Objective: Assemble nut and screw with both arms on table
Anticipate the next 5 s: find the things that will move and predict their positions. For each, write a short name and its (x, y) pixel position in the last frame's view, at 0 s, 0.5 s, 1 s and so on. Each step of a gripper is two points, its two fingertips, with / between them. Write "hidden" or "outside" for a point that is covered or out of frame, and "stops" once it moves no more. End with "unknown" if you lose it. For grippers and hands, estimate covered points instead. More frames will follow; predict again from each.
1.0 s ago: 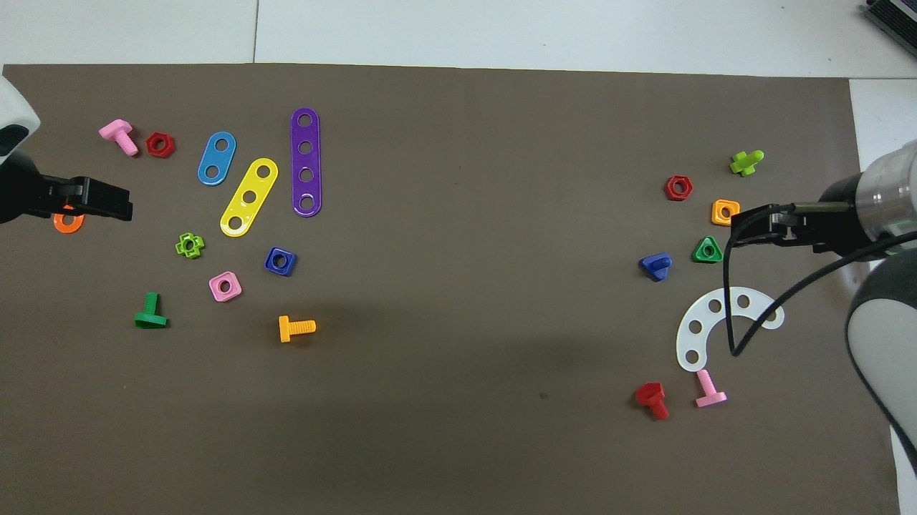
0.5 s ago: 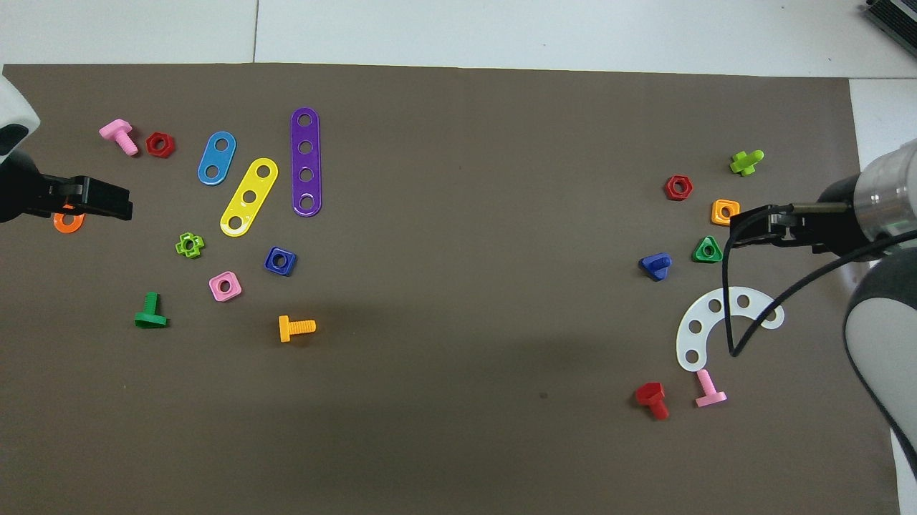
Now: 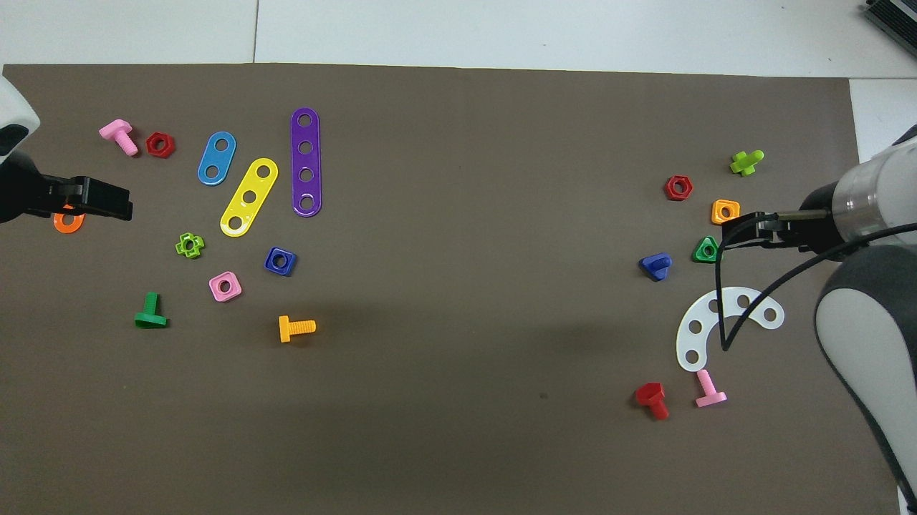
blue square nut: (281, 262) (281, 262) (281, 262) (281, 262) (281, 262) (279, 258) (275, 239) (299, 218) (359, 221) (397, 223) (440, 241)
blue screw: (656, 266) (656, 266) (656, 266) (656, 266) (656, 266) (652, 266) (619, 264) (533, 263) hidden (464, 263) (464, 263)
robot's left gripper: (121, 208)/(44, 207) (134, 218)/(59, 214) (230, 222)/(173, 216) (283, 252)/(235, 243) (297, 257)/(258, 242) (287, 258)/(264, 249) (286, 225)/(260, 224) (313, 200)/(286, 203) (375, 206)/(349, 211) (406, 206)/(379, 211) (466, 236)/(440, 240)
robot's right gripper: (800, 242)/(729, 241) (753, 247)/(697, 245) (705, 251)/(660, 251) (683, 255)/(649, 256) (678, 258)/(650, 259) (670, 261)/(656, 261) (630, 256)/(619, 255) (534, 254)/(524, 253) (474, 257)/(464, 255) (494, 255)/(456, 248) (581, 239)/(523, 227)

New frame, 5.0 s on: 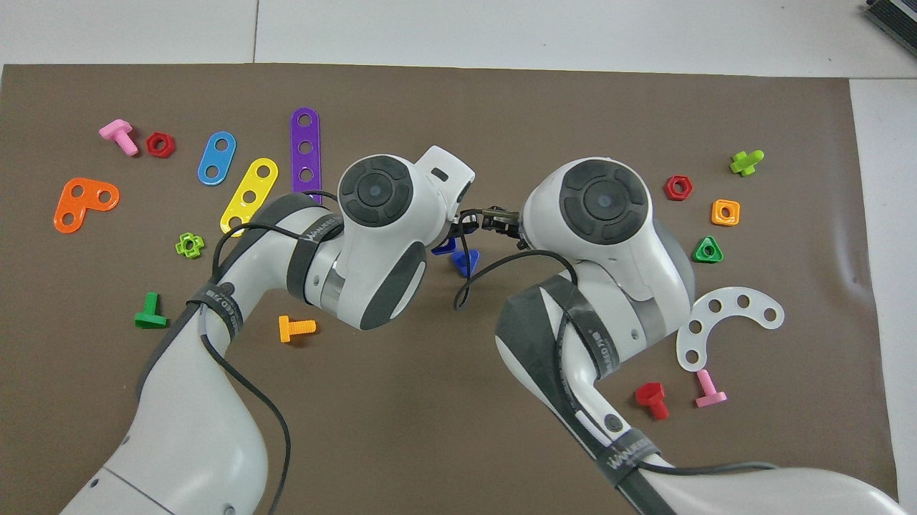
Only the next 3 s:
blue square nut: (443, 242) (473, 266) (463, 266) hidden (463, 266) stops
robot's left gripper: (468, 238)/(442, 242) (485, 252)/(459, 255) (474, 246)/(448, 249) (473, 254)/(447, 256) (464, 221)/(412, 229) (244, 189)/(180, 195) (115, 227)/(40, 233)
robot's right gripper: (587, 239)/(528, 227) (704, 234)/(638, 227) (781, 223)/(712, 217) (796, 219)/(725, 213) (801, 222)/(728, 218) (800, 231)/(727, 228) (809, 234)/(734, 230)

